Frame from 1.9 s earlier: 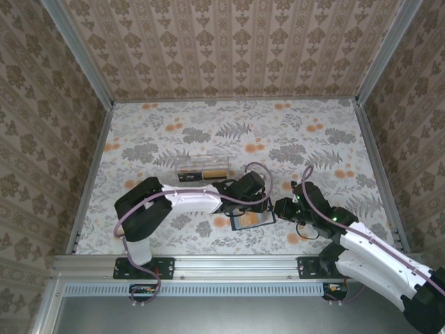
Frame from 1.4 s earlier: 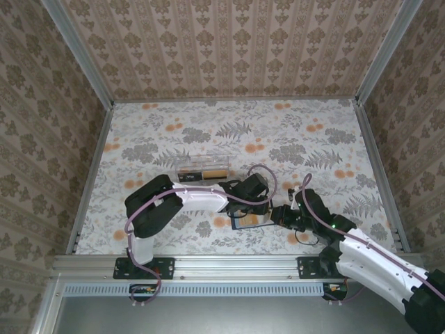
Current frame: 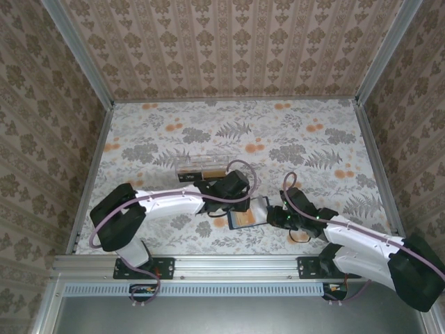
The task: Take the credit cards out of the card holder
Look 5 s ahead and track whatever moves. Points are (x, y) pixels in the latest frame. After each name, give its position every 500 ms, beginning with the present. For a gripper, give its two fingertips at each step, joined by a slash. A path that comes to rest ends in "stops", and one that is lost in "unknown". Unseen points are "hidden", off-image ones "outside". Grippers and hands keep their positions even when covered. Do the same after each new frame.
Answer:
dark blue card holder: (249, 213) (247, 212) (246, 212) (245, 211) (245, 210) (242, 207) (239, 203) (240, 202) (240, 202) (237, 208) (237, 211)
gold credit card: (244, 214) (243, 214) (242, 213) (242, 213) (241, 212) (239, 211) (237, 208) (238, 207) (238, 207) (235, 209) (233, 211)
robot's left gripper: (243, 202)/(246, 203) (239, 212)/(242, 212) (240, 212)/(243, 212) (240, 211)/(243, 212) (240, 211)/(243, 212) (232, 208)/(235, 208) (223, 216)/(226, 216) (224, 215)/(227, 215) (223, 214)/(226, 214) (216, 207)/(220, 207) (217, 203)/(220, 204)
robot's right gripper: (268, 217)/(271, 218) (261, 213)/(266, 213) (254, 210)/(261, 211) (252, 212)/(258, 212) (250, 221)/(253, 221) (247, 209)/(251, 209) (239, 205)/(245, 205) (237, 199)/(244, 198) (245, 195)/(250, 194) (248, 202)/(252, 202) (246, 211)/(251, 211)

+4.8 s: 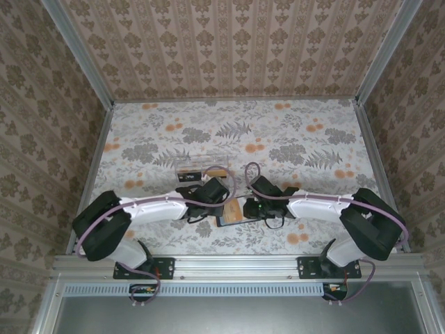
gold credit card: (233, 211) (234, 210) (235, 210) (236, 210) (237, 209) (239, 209) (239, 209) (240, 208) (240, 208) (242, 207) (243, 207)
robot's left gripper: (214, 205)/(217, 205) (219, 208)/(221, 209) (221, 210)/(223, 210) (222, 210)/(224, 210) (221, 209)/(223, 209) (221, 209)/(223, 209) (222, 207)/(224, 207) (229, 205)/(231, 205) stops
robot's right gripper: (246, 212)/(250, 212) (238, 205)/(243, 205) (238, 207)/(243, 207) (239, 207)/(241, 207) (242, 206)/(243, 206) (247, 205)/(247, 205) (247, 205)/(247, 205) (247, 205)/(247, 205) (243, 204)/(247, 206) (244, 206)/(244, 206) (250, 203)/(250, 203)

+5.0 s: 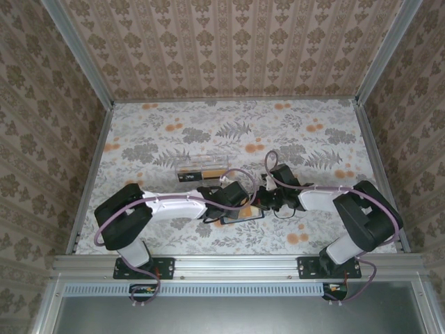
gold credit card: (243, 207) (257, 202) (251, 188) (235, 179) (222, 176) (216, 174) stops
robot's left gripper: (229, 207)/(229, 207) (228, 207)/(228, 207) (212, 187)/(223, 187) (158, 193)/(182, 188) (153, 198)/(176, 193) (151, 201)/(175, 196) (151, 202)/(175, 197) (151, 203)/(175, 198) (152, 203)/(176, 198) (154, 205)/(178, 200) (180, 209)/(199, 205)
robot's right gripper: (249, 203)/(250, 203) (263, 197)/(264, 197) (264, 185)/(264, 185) (229, 175)/(229, 175) (214, 180)/(214, 179) (211, 176)/(211, 175) (215, 176)/(215, 175) (213, 174)/(213, 174) (212, 176)/(212, 170) (213, 172)/(214, 164) (237, 182)/(240, 179)

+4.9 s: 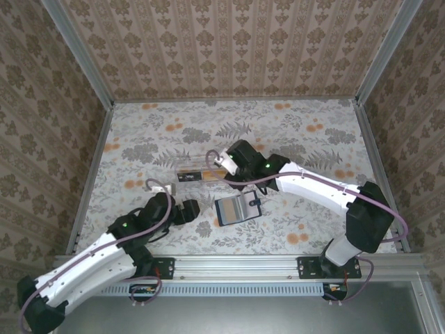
robot's left gripper: (176, 209)/(195, 205) (199, 209)/(215, 206) (218, 205)/(230, 203) (222, 207)/(234, 205) (225, 207)/(238, 205) (228, 207)/(245, 206) (245, 203)/(261, 204) (247, 207)/(263, 208) (231, 204)/(247, 204) (202, 205)/(216, 202) (203, 210)/(216, 208)
robot's right gripper: (229, 177)/(232, 172) (260, 201)/(263, 200) (256, 203)/(258, 203) (255, 203)/(257, 203) (255, 204)/(257, 203) (255, 203)/(257, 203) (265, 196)/(269, 196) (271, 193)/(278, 192) (260, 197)/(266, 197) (234, 198)/(240, 197) (234, 208)/(239, 207)

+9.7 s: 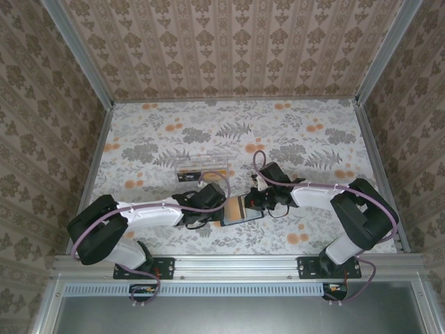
gold card with black stripe: (236, 208) (237, 208) (238, 208) (240, 207) (245, 205) (254, 195) (250, 180) hidden hidden hidden hidden
robot's left gripper: (218, 211)/(220, 211) (229, 205)/(231, 206) (230, 208)/(232, 208) (231, 209)/(233, 209) (230, 209)/(232, 209) (227, 207)/(233, 208) (185, 192)/(209, 190) (158, 204)/(181, 199) (158, 207)/(181, 202) stops
robot's right gripper: (244, 206)/(245, 206) (246, 205)/(246, 205) (245, 205)/(247, 205) (244, 207)/(245, 207) (251, 203)/(251, 203) (263, 199)/(264, 199) (246, 176)/(247, 175) (216, 182)/(216, 181) (214, 180)/(214, 180) stops

